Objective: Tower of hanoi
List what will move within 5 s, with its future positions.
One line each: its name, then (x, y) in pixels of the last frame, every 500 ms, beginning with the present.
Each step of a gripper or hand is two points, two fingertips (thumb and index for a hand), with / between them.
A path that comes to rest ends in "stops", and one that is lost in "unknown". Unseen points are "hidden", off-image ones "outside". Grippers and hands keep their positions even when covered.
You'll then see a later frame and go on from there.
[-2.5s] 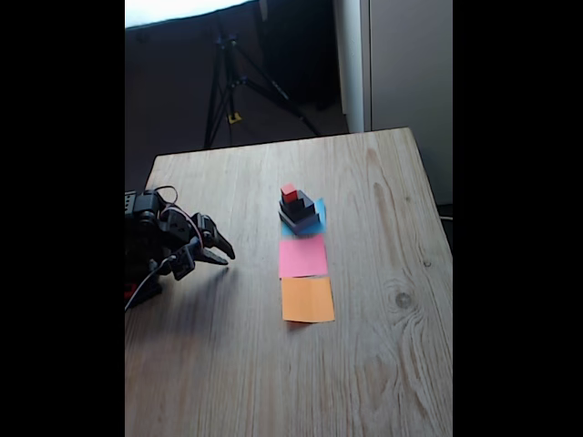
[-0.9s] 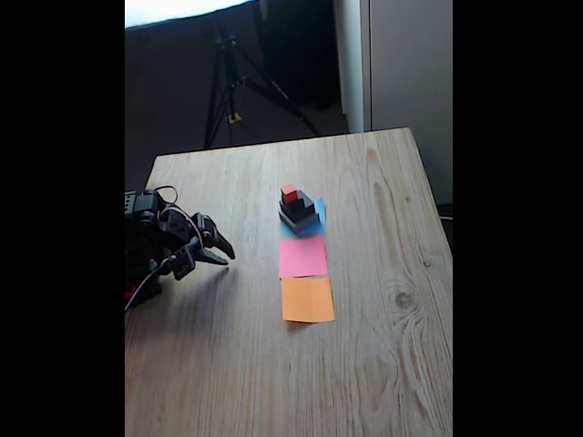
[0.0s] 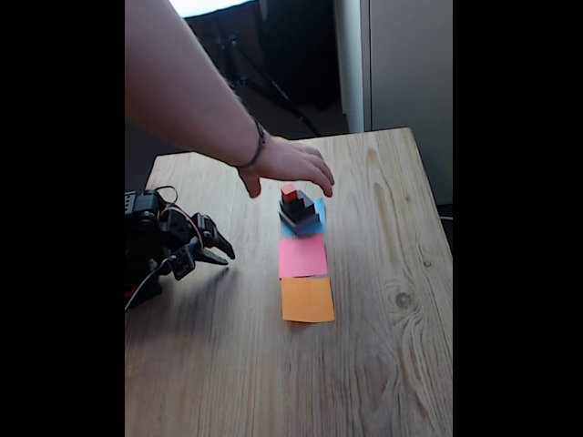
medium black square block: (297, 208) (300, 208) (327, 230) hidden hidden hidden hidden hidden hidden hidden hidden
large gray square block: (299, 216) (302, 215) (328, 236) (312, 297) hidden hidden (307, 297) (307, 298) hidden hidden hidden
human hand with bracelet: (254, 197)/(330, 195) (283, 227)/(322, 216) (306, 242)/(346, 232) (291, 296)/(332, 278) (291, 299)/(333, 282) (289, 298)/(330, 280) (287, 290)/(324, 267) (288, 283)/(318, 258) (288, 286)/(320, 266) (287, 291)/(321, 273) (287, 291)/(318, 274)

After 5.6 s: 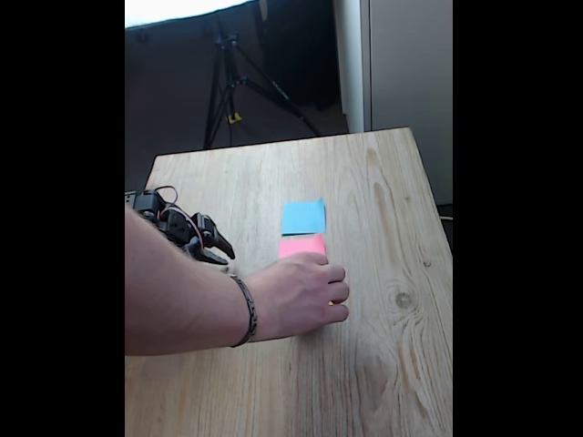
human hand with bracelet: (286, 291)/(314, 275) (287, 271)/(312, 251) (289, 237)/(313, 221) (316, 248)/(328, 256) (317, 259)/(330, 263) (317, 264)/(333, 267) (316, 249)/(337, 258) (318, 217)/(336, 242) (318, 217)/(339, 228) (321, 205)/(340, 219) (317, 205)/(340, 219)

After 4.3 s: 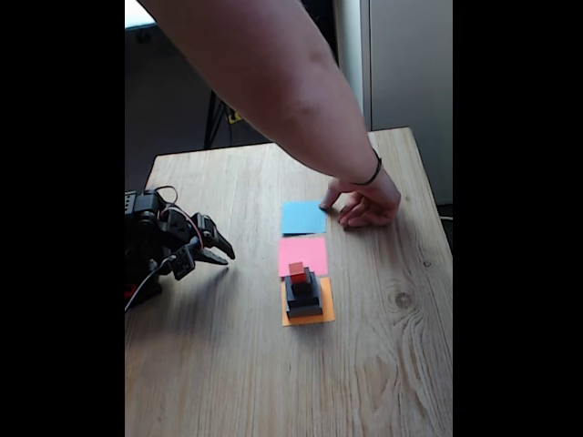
human hand with bracelet: (322, 206)/(340, 219) (318, 204)/(340, 218) (314, 207)/(341, 219) (314, 207)/(341, 218) (316, 216)/(343, 219) (327, 199)/(356, 191) (290, 144)/(321, 133) outside outside outside outside

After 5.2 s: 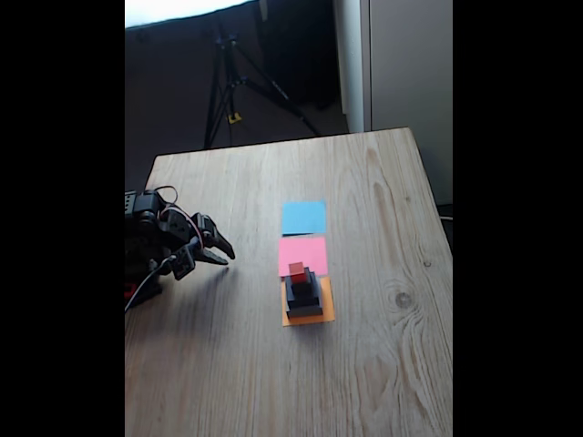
black robot gripper: (228, 264)/(234, 259) (228, 264)/(234, 259) (228, 264)/(234, 259) (228, 263)/(235, 257) (229, 263)/(234, 257) (237, 252)/(241, 243) (256, 234)/(262, 216) (270, 246)/(279, 219) (277, 279)/(288, 245) (287, 288)/(300, 255) (293, 286)/(303, 254)

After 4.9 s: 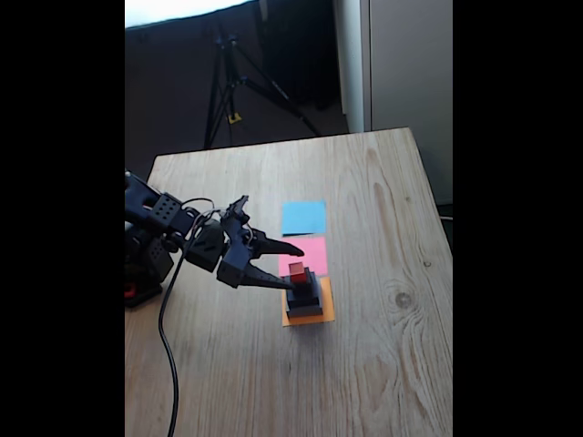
small red cube: (297, 272) (297, 272) (297, 272) (297, 271) (298, 273) (300, 264) (271, 217) (228, 176) (252, 198) (284, 230) (293, 248)
black robot gripper: (292, 287)/(303, 254) (295, 284)/(304, 254) (297, 281)/(304, 254) (297, 281)/(302, 262) (297, 281)/(301, 265) (299, 272)/(303, 256) (271, 226)/(274, 210) (228, 185)/(230, 170) (253, 205)/(253, 192) (285, 237)/(285, 224) (294, 254)/(293, 241)

